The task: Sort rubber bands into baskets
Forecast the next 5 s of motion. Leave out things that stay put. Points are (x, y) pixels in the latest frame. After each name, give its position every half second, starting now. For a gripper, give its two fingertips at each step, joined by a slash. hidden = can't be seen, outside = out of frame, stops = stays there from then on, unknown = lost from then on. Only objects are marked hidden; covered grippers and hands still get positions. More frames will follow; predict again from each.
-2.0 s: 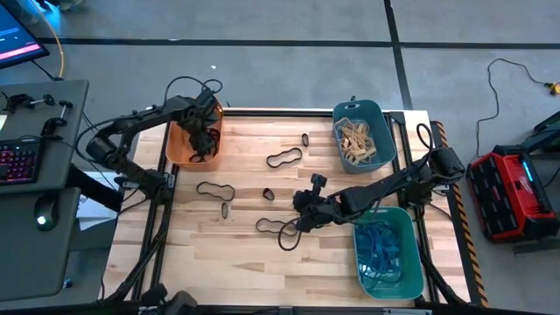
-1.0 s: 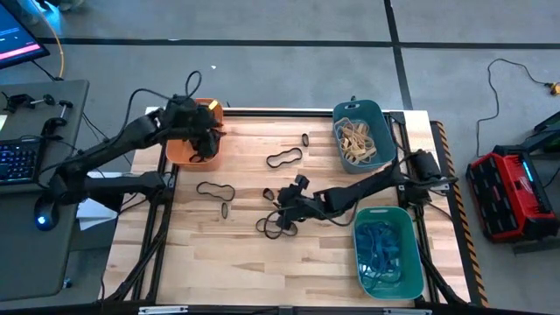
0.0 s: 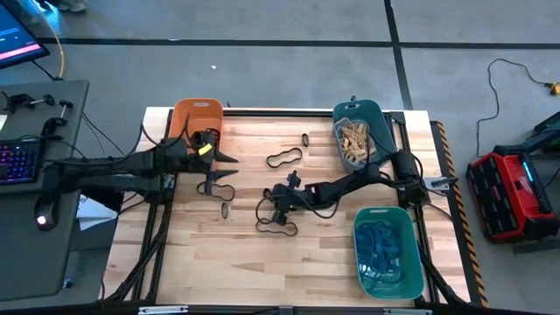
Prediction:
small black rubber band: (268, 194) (264, 193) (255, 199) (255, 197) (255, 198) (255, 199) (260, 184) hidden hidden hidden hidden
robot's left gripper: (238, 162)/(238, 170) (240, 178)/(239, 187) (249, 189)/(248, 199) (255, 193)/(253, 207) (257, 192)/(256, 205) (256, 200)/(256, 200) (258, 188)/(258, 188) (240, 159)/(240, 159) (210, 140)/(210, 140) (207, 140)/(207, 141) (209, 134)/(214, 139)
robot's right gripper: (271, 200)/(273, 196) (270, 197)/(270, 196) (263, 200)/(263, 200) (262, 200)/(262, 200) (263, 199)/(263, 199) (262, 200)/(262, 200) (261, 204)/(264, 196) (264, 200)/(270, 189) (263, 189)/(267, 181) (276, 171)/(280, 165) (291, 154)/(296, 149)

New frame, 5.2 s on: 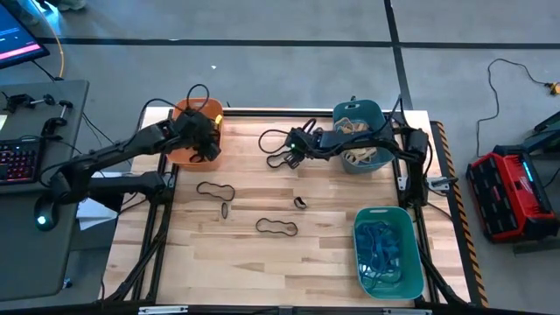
long black rubber band: (284, 157) (284, 157) (276, 156) (259, 165) (237, 151) (224, 146) (212, 144) (205, 144) stops
robot's left gripper: (212, 131)/(217, 137) (219, 136)/(224, 144) (231, 147)/(233, 155) (226, 153)/(226, 154) (201, 146)/(201, 147) (191, 145)/(191, 145) stops
robot's right gripper: (296, 150)/(301, 146) (298, 153)/(302, 149) (293, 152)/(293, 151) (259, 150)/(259, 150) (237, 142)/(237, 142) (209, 132)/(209, 132) (208, 123)/(208, 123) (206, 129)/(206, 129) (202, 121)/(202, 121) (205, 134)/(205, 134) (208, 147)/(208, 147)

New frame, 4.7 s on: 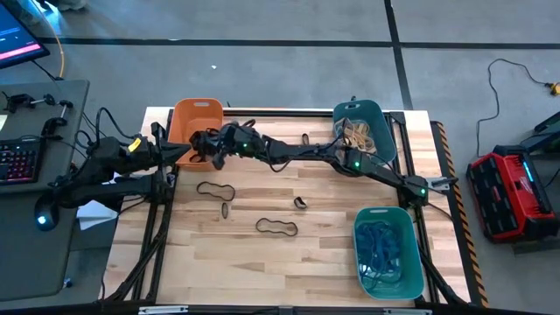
robot's left gripper: (192, 146)/(192, 146) (192, 146)/(192, 146) (192, 148)/(192, 148) (193, 148)/(193, 148) (193, 148)/(193, 148) (193, 148)/(193, 148) (193, 148)/(193, 148) (193, 148)/(193, 148) (195, 150)/(195, 150) (219, 168)/(219, 168) (224, 187)/(224, 187)
robot's right gripper: (207, 141)/(207, 141) (207, 150)/(209, 146) (207, 155)/(210, 149) (217, 160)/(217, 160) (220, 178)/(220, 178) (225, 183)/(225, 183) (231, 189)/(231, 189) (231, 191)/(231, 191) (247, 180)/(247, 180) (258, 186)/(258, 186) (264, 189)/(264, 189)

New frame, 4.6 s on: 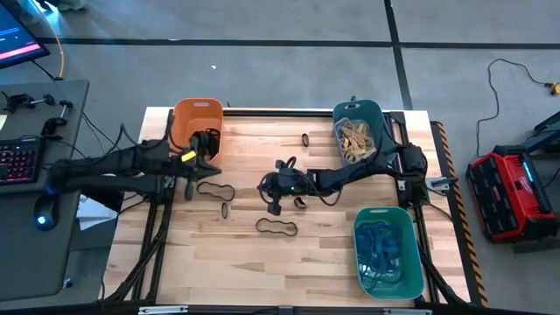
robot's left gripper: (221, 171)/(221, 171) (225, 191)/(225, 191) (227, 209)/(227, 210) (226, 211)/(223, 217) (227, 208)/(221, 215) (232, 213)/(232, 213) (233, 208)/(232, 212) (233, 206)/(228, 215) (231, 212)/(230, 213) (231, 183)/(231, 183) (205, 146)/(205, 146)
robot's right gripper: (258, 188)/(258, 188) (268, 188)/(268, 188) (281, 184)/(281, 184) (281, 186)/(281, 186) stops

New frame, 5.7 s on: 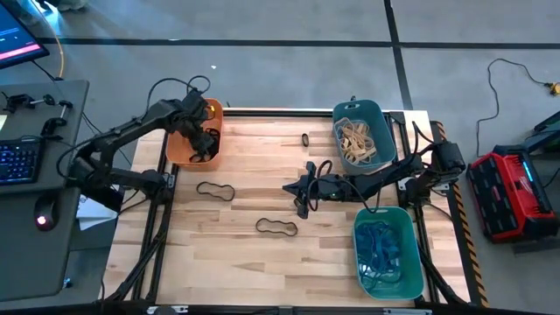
small black rubber band: (300, 203) (300, 203) (300, 203) (300, 203) (300, 203) (300, 203) (299, 202) (284, 195) (260, 176) (239, 163) (220, 153)
robot's left gripper: (196, 134)/(196, 134) (196, 132)/(199, 134) (209, 126)/(214, 132) (225, 135)/(229, 142) (231, 149)/(233, 156) (233, 159)/(234, 167) (235, 167)/(235, 176) (235, 172)/(235, 182) (224, 155)/(226, 165) (196, 128)/(202, 135) (183, 122)/(189, 128)
robot's right gripper: (283, 188)/(283, 188) (283, 190)/(283, 190) (286, 201)/(288, 193) (298, 214)/(301, 202) (299, 210)/(303, 200) (300, 212)/(304, 201) (301, 206)/(302, 202) (289, 201)/(289, 201) (265, 178)/(265, 178) (234, 163)/(234, 163) (212, 147)/(212, 147)

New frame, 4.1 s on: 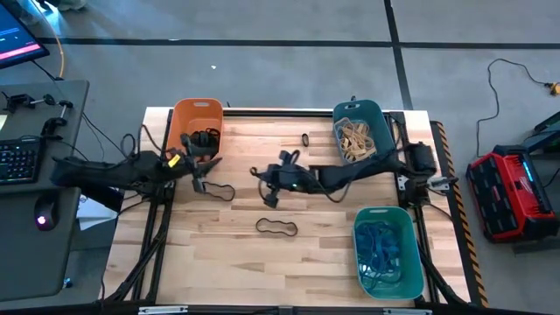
small black rubber band: (255, 171) (236, 161) (217, 151) (201, 143) stops
robot's left gripper: (220, 150)/(222, 158) (192, 125)/(198, 132) (184, 123)/(190, 129) (184, 123)/(191, 129) (184, 123)/(191, 129) (185, 124)/(191, 130) (187, 125)/(193, 131) (188, 126)/(194, 132) stops
robot's right gripper: (260, 176)/(260, 176) (228, 159)/(228, 159) (210, 146)/(210, 146) (210, 150)/(210, 150) (211, 155)/(211, 153) (208, 159)/(212, 151) (212, 149)/(212, 149) (222, 153)/(222, 153) (256, 145)/(256, 145) (292, 146)/(292, 146) (299, 145)/(307, 141)

